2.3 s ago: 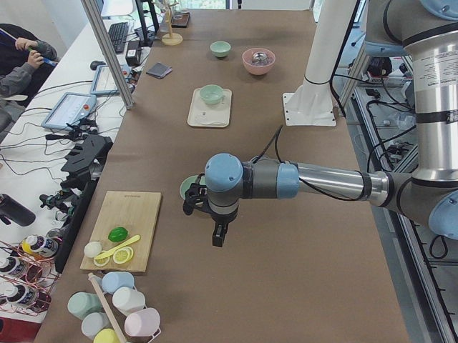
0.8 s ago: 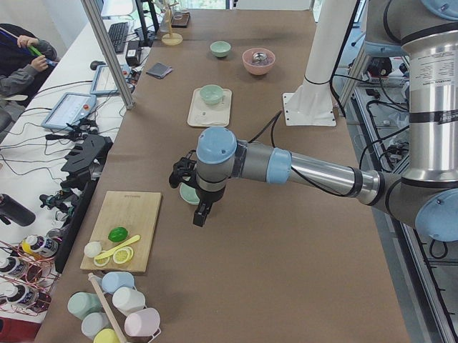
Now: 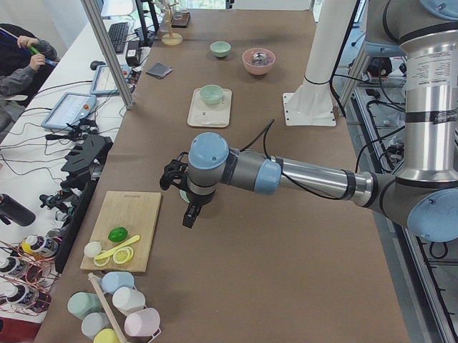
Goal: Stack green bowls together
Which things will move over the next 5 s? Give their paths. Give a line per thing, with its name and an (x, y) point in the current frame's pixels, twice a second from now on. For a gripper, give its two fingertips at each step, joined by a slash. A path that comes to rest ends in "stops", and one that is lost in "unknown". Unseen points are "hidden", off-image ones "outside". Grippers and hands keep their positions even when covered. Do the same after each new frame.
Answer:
robot's left gripper: (190, 223)/(202, 200) (192, 220)/(199, 197) (190, 211)/(195, 190) (187, 213)/(192, 193) (188, 213)/(194, 194) (188, 212)/(194, 196) (188, 212)/(194, 195) (189, 211)/(194, 197) (192, 201)/(192, 200) (195, 187)/(196, 186) (198, 161)/(198, 161)
robot's right gripper: (231, 9)/(229, 3) (226, 16)/(226, 10) (224, 21)/(225, 14) stops

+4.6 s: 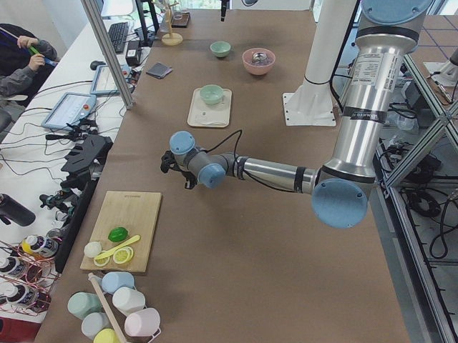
green bowl: hidden hidden (203, 115) (208, 96) (210, 86) (210, 86) (210, 88) stops
robot's left gripper: (195, 182)/(195, 182) (200, 156)/(200, 155) (208, 126)/(208, 125) (213, 103)/(213, 102) (213, 93)/(213, 93) (213, 94)/(213, 94) (212, 97)/(212, 97) stops

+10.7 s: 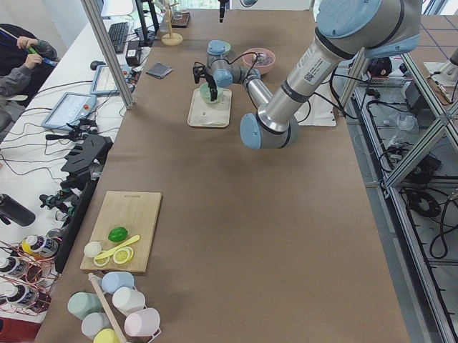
green bowl: (220, 49) (220, 49) (220, 49) (220, 49) (220, 49) (220, 49) (220, 49) (220, 50) (220, 50) (218, 51) (212, 53)
robot's left gripper: (212, 101)/(210, 88) (219, 112)/(219, 98) (210, 139)/(214, 124) (200, 175)/(209, 158) (200, 181)/(209, 163) (200, 181)/(209, 163) (200, 181)/(209, 164) (200, 181)/(209, 164) (199, 181)/(208, 163) (191, 191)/(201, 172) (182, 225)/(196, 203)
robot's right gripper: (221, 23)/(222, 15) (222, 25)/(222, 18) (221, 29)/(221, 22) (219, 38)/(220, 31) (221, 42)/(221, 35) (221, 43)/(222, 36) (221, 44)/(222, 39) (221, 45)/(221, 41) (221, 44)/(221, 44) (219, 45)/(219, 45) (214, 46)/(214, 46)

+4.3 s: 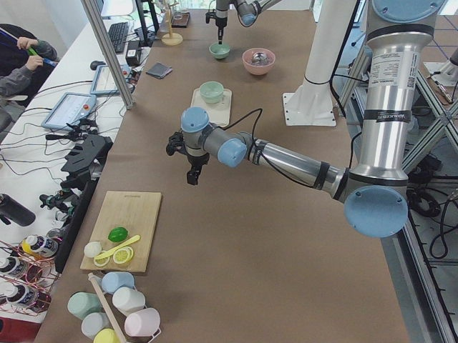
green bowl: (220, 51) (214, 52) (208, 54) (205, 61) (202, 67) (200, 74) (206, 81) (210, 87) stops
robot's left gripper: (195, 184)/(204, 166) (185, 211)/(197, 191) (184, 248)/(199, 224) (188, 256)/(202, 231) stops
robot's right gripper: (220, 44)/(220, 44) (216, 46)/(216, 46) (209, 48)/(209, 47) (202, 50)/(202, 50) (202, 58)/(202, 58) (206, 69)/(207, 69) (212, 77)/(213, 77) (215, 81)/(216, 81) stops

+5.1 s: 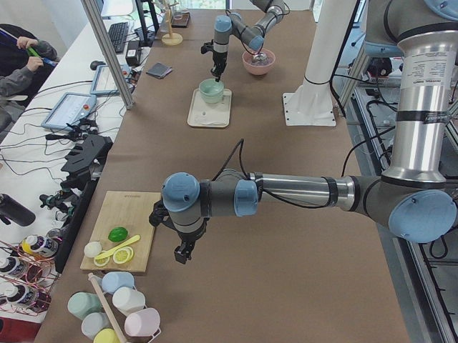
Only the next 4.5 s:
robot's right gripper: (217, 82)/(217, 82) (217, 82)/(217, 82) (217, 83)/(217, 82) (217, 83)/(218, 83) (216, 83)/(217, 82) (212, 82)/(218, 76) (206, 70)/(212, 63) (204, 44)/(207, 38) (215, 22)/(216, 16) (224, 11)/(223, 5)

